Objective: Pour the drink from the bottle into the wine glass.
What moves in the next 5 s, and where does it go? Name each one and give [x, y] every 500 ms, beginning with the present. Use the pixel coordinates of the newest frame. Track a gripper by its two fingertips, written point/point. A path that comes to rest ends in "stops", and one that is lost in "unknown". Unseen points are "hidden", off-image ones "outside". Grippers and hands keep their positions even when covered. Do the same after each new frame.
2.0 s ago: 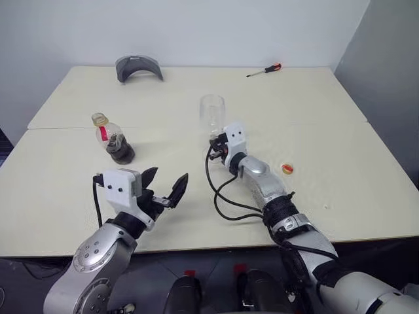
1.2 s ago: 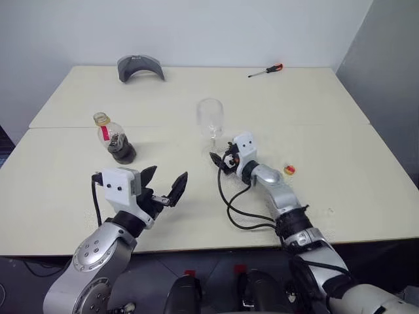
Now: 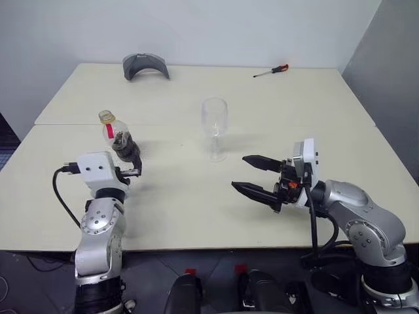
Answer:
plastic bottle with dark drink: [119, 137] [119, 137] [119, 137] [119, 137] [119, 137] [124, 136] [158, 103] [170, 85] [170, 83] [167, 80] [170, 78]
left gripper: [100, 157]/[137, 154] [103, 149]/[139, 147] [104, 141]/[139, 139] [105, 132]/[138, 130] [105, 132]/[138, 130] [111, 130]/[134, 128] [149, 92]/[172, 99] [166, 72]/[185, 89] [174, 69]/[185, 92] [173, 67]/[180, 91] [176, 66]/[180, 90]
right gripper: [231, 183]/[242, 158] [225, 181]/[238, 157] [222, 184]/[235, 160] [221, 187]/[233, 163] [221, 184]/[234, 161] [221, 183]/[234, 158] [234, 154]/[248, 131] [239, 126]/[257, 105] [232, 117]/[252, 96] [228, 117]/[248, 97] [228, 116]/[248, 95]

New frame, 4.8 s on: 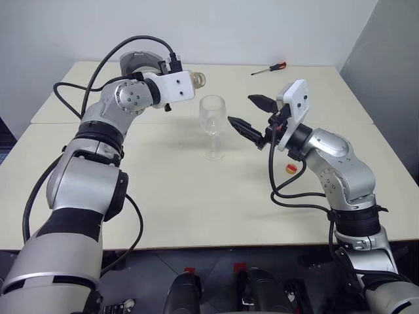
plastic bottle with dark drink: [168, 79] [172, 75] [175, 73] [176, 73] [176, 73] [176, 72] [175, 72] [175, 71] [176, 70] stops
left gripper: [174, 67]/[181, 91] [178, 65]/[180, 88] [182, 63]/[179, 87] [183, 64]/[178, 88] [183, 64]/[178, 88] [182, 63]/[176, 87] [182, 63]/[176, 87] [182, 63]/[175, 86] [182, 61]/[175, 85] stops

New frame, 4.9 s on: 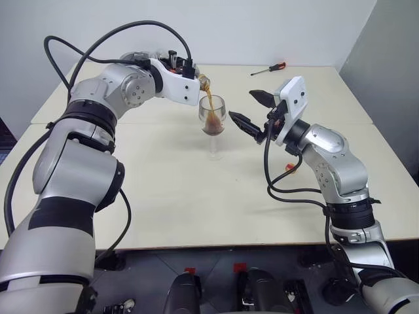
plastic bottle with dark drink: [177, 68] [177, 67] [177, 66] [177, 65] [176, 65] [176, 65] [176, 65] [176, 65] [176, 66] [181, 73] [183, 78]
left gripper: [183, 60]/[175, 83] [183, 58]/[174, 82] [182, 57]/[174, 80] [182, 56]/[174, 80] [182, 56]/[174, 80] [182, 56]/[174, 80] [182, 56]/[174, 80] [182, 56]/[174, 80] [180, 55]/[175, 80] [179, 60]/[187, 82] [174, 67]/[197, 81]

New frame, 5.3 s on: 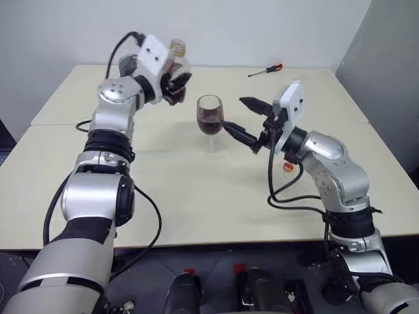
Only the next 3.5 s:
plastic bottle with dark drink: [175, 74] [122, 100] [115, 128] [121, 134] stops
left gripper: [164, 66]/[192, 73] [110, 94]/[135, 95] [102, 122]/[125, 119] [108, 127]/[133, 126] [109, 129]/[138, 128] [107, 132]/[141, 130] [102, 138]/[137, 137] [103, 156]/[139, 155]
right gripper: [221, 122]/[239, 99] [215, 152]/[230, 126] [208, 160]/[222, 135] [208, 151]/[224, 128] [208, 147]/[225, 124] [209, 145]/[226, 123] [211, 146]/[228, 123] [215, 151]/[232, 129]

